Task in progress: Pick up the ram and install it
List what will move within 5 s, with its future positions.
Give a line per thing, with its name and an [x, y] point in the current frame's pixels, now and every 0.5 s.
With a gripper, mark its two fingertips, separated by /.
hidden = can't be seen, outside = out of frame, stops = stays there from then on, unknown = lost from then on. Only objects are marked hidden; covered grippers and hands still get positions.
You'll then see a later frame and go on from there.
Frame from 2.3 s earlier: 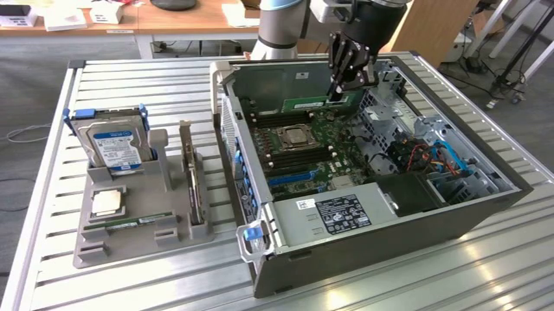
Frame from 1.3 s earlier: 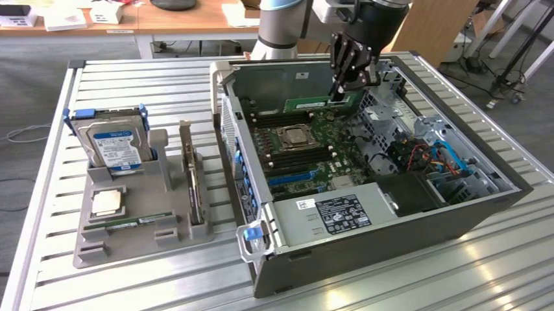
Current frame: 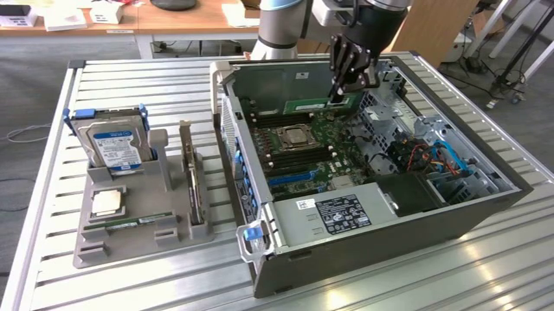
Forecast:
green RAM stick: [319, 105] [318, 107] [317, 107] [317, 108] [316, 109] [316, 111] [316, 113] [315, 115] [315, 117] [315, 119] [314, 122]
gripper: [334, 99]/[334, 100] [333, 101]/[333, 102] [333, 102]/[333, 103] [333, 102]/[333, 103] [332, 104]/[333, 105] [332, 106]/[332, 107] [331, 108]/[331, 109] [330, 111]/[330, 111] [329, 113]/[330, 114] stops

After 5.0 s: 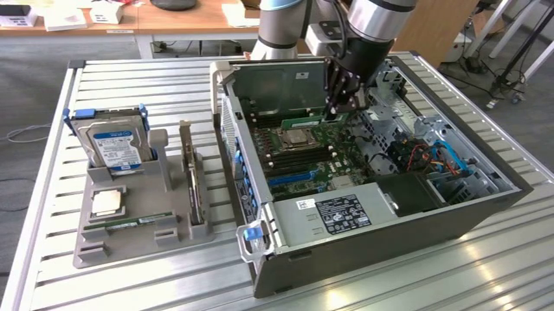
green RAM stick: [314, 122] [314, 123] [313, 125] [313, 127] [312, 129] [312, 131] [311, 133] [310, 136] stops
gripper: [328, 117]/[328, 118] [327, 119]/[328, 120] [327, 120]/[327, 121] [326, 123]/[326, 123] [325, 124]/[326, 125] [325, 126]/[325, 127] [324, 129]/[324, 130] stops

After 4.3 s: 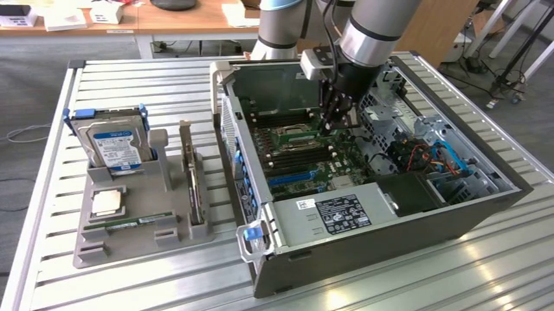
green RAM stick: [310, 136] [310, 137] [310, 138] [309, 140] [309, 141] [309, 141] [309, 143] [309, 144] stops
gripper: [323, 132]/[323, 132] [323, 132]/[324, 133] [323, 133]/[323, 134] [322, 135]/[323, 136] [322, 136]/[322, 137] [322, 137]/[323, 138] [322, 138]/[323, 139] [322, 140]/[322, 141] stops

